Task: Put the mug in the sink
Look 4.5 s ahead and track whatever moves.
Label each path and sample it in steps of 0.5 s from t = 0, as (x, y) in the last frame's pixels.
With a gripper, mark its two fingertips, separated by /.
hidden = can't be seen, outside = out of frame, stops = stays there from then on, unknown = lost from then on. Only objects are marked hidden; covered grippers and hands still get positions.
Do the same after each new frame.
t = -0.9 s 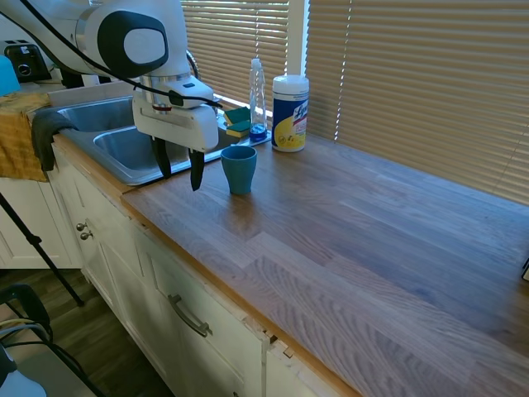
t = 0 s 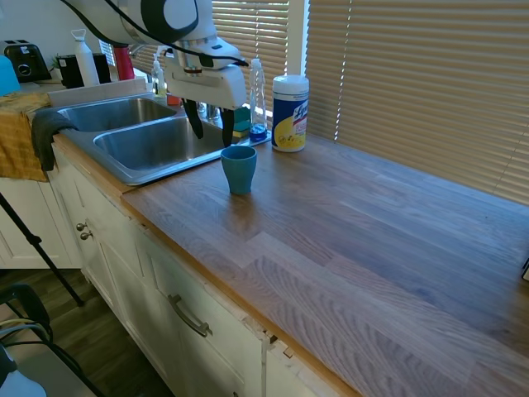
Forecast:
teal mug: (240, 170) (240, 170) (240, 170) (238, 168) (217, 151) (195, 134) (183, 124) hidden hidden hidden
gripper: (228, 145)/(203, 137) (237, 167)/(214, 159) (236, 172)/(219, 166) (232, 170)/(225, 168) (227, 162)/(227, 162) (188, 117)/(188, 117) (178, 138)/(177, 138) (190, 165)/(189, 165) (194, 176)/(194, 176) (197, 175)/(194, 175)

